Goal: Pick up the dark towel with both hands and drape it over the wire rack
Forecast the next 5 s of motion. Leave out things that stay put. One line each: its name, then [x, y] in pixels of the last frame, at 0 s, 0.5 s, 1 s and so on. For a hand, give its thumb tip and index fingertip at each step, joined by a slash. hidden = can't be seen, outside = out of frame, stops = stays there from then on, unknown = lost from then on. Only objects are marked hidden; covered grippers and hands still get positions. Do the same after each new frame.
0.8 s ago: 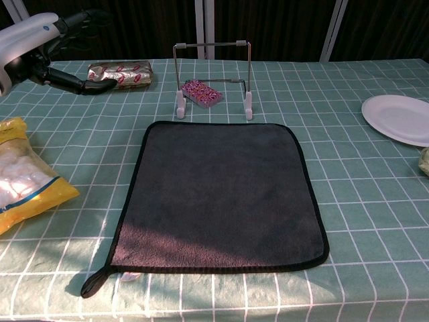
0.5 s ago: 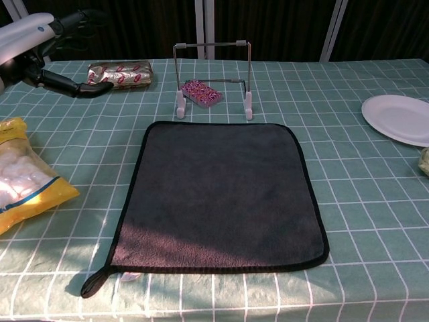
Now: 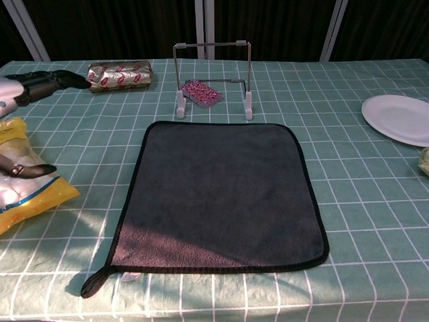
dark gray and blue towel: [220, 196] [220, 196] [220, 196] [223, 195] [225, 193] [225, 193] [226, 193] [233, 186] [239, 178] [237, 171] [235, 166]
left robot hand: [56, 168]/[90, 85] [86, 230]/[132, 144] [106, 264]/[158, 180] [122, 256]/[170, 174] [144, 245]/[176, 185] [148, 233]/[157, 227] [143, 225]/[151, 218] [150, 174]/[155, 170] [167, 128]/[172, 125] [177, 102]/[181, 98] [172, 94]/[176, 90]
right robot hand: outside outside outside outside outside outside outside outside [376, 262]/[353, 165] [312, 261]/[300, 165] [302, 254]/[291, 181]

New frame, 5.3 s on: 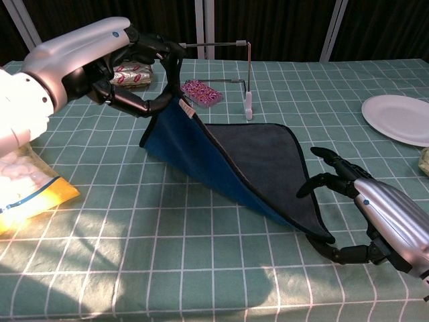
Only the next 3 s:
dark gray and blue towel: [235, 165] [230, 157] [229, 118] [225, 69] [210, 44] [208, 60] [214, 75]
left robot hand: [170, 93]/[174, 89] [168, 94]/[172, 90] [154, 49]/[157, 44] outside outside outside outside
right robot hand: [308, 235]/[298, 196] [320, 203]/[322, 193] [316, 103]/[325, 91] outside outside outside [363, 65]/[399, 13]

